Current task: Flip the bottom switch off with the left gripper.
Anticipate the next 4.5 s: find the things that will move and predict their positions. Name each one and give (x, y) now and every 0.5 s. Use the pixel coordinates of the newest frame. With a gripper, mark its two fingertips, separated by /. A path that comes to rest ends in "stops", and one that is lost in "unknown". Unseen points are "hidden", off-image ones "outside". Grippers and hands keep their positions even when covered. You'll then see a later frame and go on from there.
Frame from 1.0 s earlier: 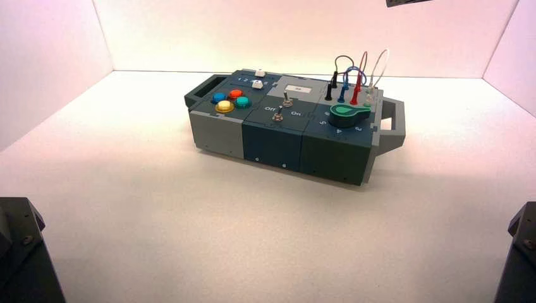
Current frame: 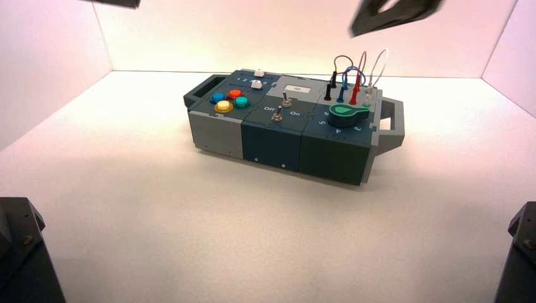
robot's left gripper: outside (122, 16)/(122, 16) (129, 11)/(130, 11) (177, 11)/(178, 11) (250, 55)/(250, 56) (282, 82)/(282, 82) (287, 101)/(288, 101) (303, 105)/(303, 105) (298, 115)/(298, 115) (290, 115)/(291, 115)
robot's right gripper: (371, 22)/(371, 22) (303, 73)/(303, 73) (291, 86)/(291, 86) (297, 66)/(297, 66) (337, 39)/(337, 39) (363, 55)/(363, 55) (352, 86)/(352, 86) (349, 88)/(349, 88) (349, 93)/(349, 93) (349, 93)/(349, 93)

